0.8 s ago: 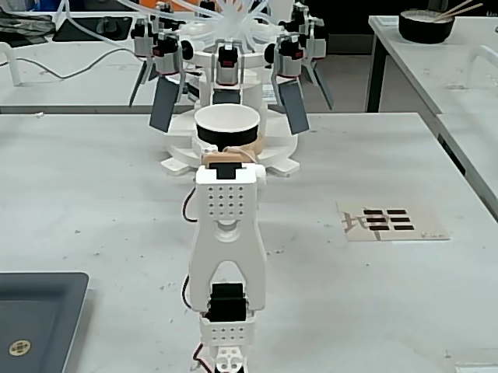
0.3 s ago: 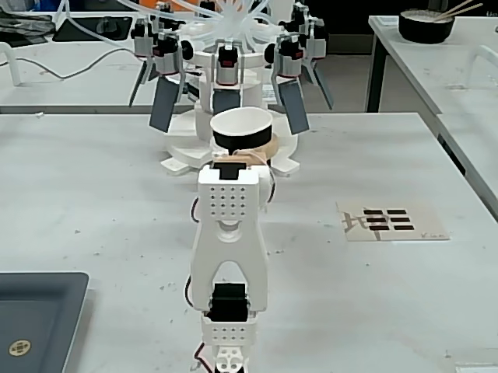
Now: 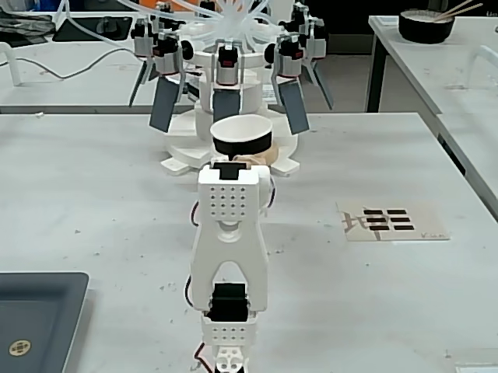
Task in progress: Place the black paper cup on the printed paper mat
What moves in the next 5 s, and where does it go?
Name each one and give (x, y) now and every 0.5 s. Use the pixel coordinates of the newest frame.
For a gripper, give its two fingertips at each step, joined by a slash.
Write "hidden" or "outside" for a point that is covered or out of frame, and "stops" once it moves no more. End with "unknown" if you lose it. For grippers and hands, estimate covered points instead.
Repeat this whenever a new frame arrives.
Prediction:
black paper cup: (241, 155) (240, 160) (240, 177) (249, 187) (277, 191) (308, 185) (339, 187) (361, 187) (377, 181) (390, 179) (395, 183)
gripper: (248, 152)/(247, 152) (248, 157)/(246, 157) (247, 176)/(245, 176) (257, 184)/(255, 184) (278, 186)/(276, 186) (317, 184)/(315, 184) (340, 181)/(339, 181) (373, 188)/(371, 187) (384, 174)/(382, 173) (396, 173)/(394, 172) (398, 179)/(397, 178)

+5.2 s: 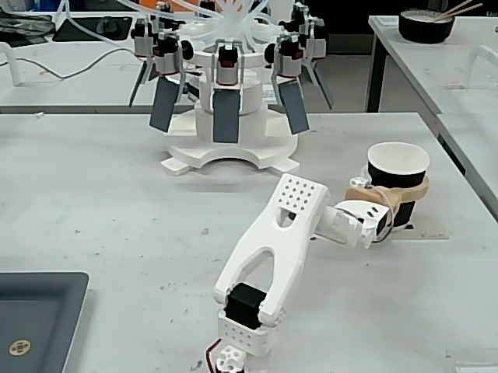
gripper: (398, 181)/(396, 180) (400, 193)/(376, 183) (416, 201)/(374, 181) (408, 193)/(362, 171) (376, 173)/(327, 154) (322, 158)/(279, 146) (263, 138)/(226, 133) (235, 154)/(204, 153) (235, 133)/(208, 133) (235, 133)/(224, 132) (235, 137)/(234, 137)

